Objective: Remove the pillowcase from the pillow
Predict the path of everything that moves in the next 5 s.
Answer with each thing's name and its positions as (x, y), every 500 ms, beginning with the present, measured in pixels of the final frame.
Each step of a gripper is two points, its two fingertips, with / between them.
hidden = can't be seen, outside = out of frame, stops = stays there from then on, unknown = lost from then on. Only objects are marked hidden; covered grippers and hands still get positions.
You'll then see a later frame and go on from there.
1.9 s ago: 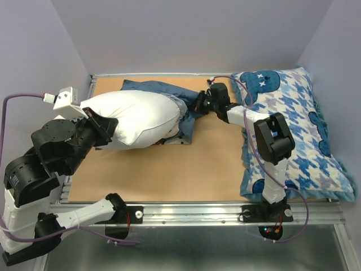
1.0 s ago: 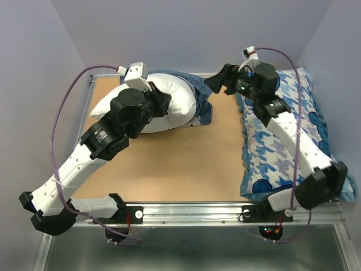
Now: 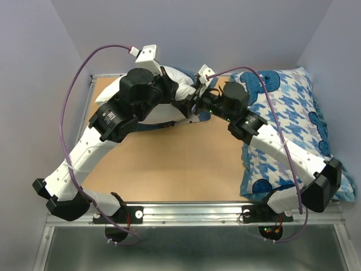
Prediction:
white pillow: (152, 96) (155, 69) (172, 56) (185, 53) (189, 53) (191, 54) (193, 58) (195, 61) (196, 61) (186, 62) (170, 82)
blue cartoon-print pillowcase: (170, 100) (166, 99) (167, 96) (173, 94) (177, 94) (179, 93) (175, 96) (166, 103) (158, 111) (152, 109) (116, 104)
robot's left gripper: (178, 84)/(178, 84) (158, 58)/(171, 59) (104, 83)/(119, 74) (133, 86)/(148, 81) (146, 85)/(157, 80) (150, 83)/(150, 83) (138, 98)/(138, 98) (121, 101)/(121, 101) (108, 100)/(108, 100) (119, 78)/(119, 78) (116, 78)/(128, 75)
robot's right gripper: (172, 100)/(180, 90) (181, 60)/(182, 60) (207, 47)/(208, 47) (218, 45)/(219, 46) (220, 46)/(221, 47) (224, 46)/(225, 46) (229, 47)/(230, 47) (245, 44)/(246, 45) (251, 46)/(252, 48) (225, 61)/(226, 62) (206, 97)/(207, 98)

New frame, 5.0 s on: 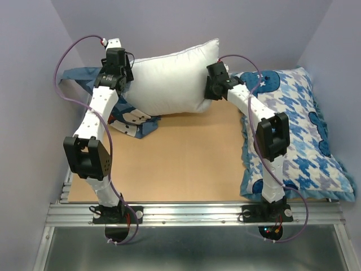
white pillow: (170, 82) (166, 68) (173, 62) (178, 62) (179, 65) (181, 64) (183, 72) (188, 81) (195, 93) (197, 99) (196, 94)
blue cartoon-print pillowcase: (116, 104) (115, 102) (132, 108) (139, 104) (138, 104) (140, 105) (136, 107) (134, 109) (135, 106) (134, 102) (134, 105)
robot's left gripper: (116, 77)/(128, 75) (112, 66)/(127, 63) (134, 73)/(149, 71) (143, 125)/(157, 120) (148, 115)/(164, 107) (148, 115)/(148, 115) (116, 109)/(116, 109) (119, 108)/(119, 108) (129, 110)/(129, 110) (133, 112)/(133, 112) (124, 107)/(124, 107)
robot's right gripper: (206, 98)/(208, 98) (197, 79)/(198, 79) (209, 60)/(210, 61) (209, 63)/(211, 63) (208, 69)/(209, 69) (213, 62)/(214, 62) (234, 60)/(236, 61) (227, 68)/(238, 72) (197, 83)/(218, 80) (170, 116)/(185, 107) (180, 93)/(180, 93)

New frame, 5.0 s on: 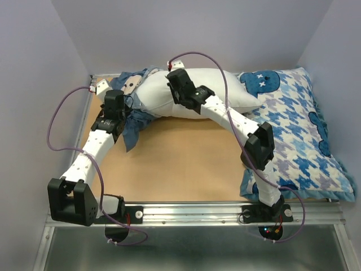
white pillow: (196, 94) (200, 93) (202, 85) (214, 69) (231, 66) (240, 60) (234, 68) (225, 78) (201, 95) (181, 109) (178, 109)
blue cartoon-print pillowcase: (134, 105) (131, 104) (131, 100) (132, 98) (136, 107) (139, 102) (146, 108) (154, 116) (146, 115) (139, 114) (135, 112)
robot's left gripper: (124, 107)/(124, 107) (96, 113)/(96, 113) (91, 116)/(91, 116) (92, 118)/(92, 118) (95, 118)/(95, 118) (99, 118)/(99, 118) (107, 113)/(117, 104) (126, 99)/(139, 94) (122, 97)/(135, 92) (121, 104)/(134, 99) (119, 109)/(134, 106)
robot's right gripper: (180, 93)/(180, 93) (191, 80)/(191, 80) (210, 64)/(210, 64) (229, 47)/(229, 47) (235, 41)/(235, 41) (246, 35)/(246, 35) (250, 39)/(250, 39) (223, 53)/(223, 53) (186, 75)/(186, 75) (160, 112)/(160, 112) (163, 105)/(179, 102)

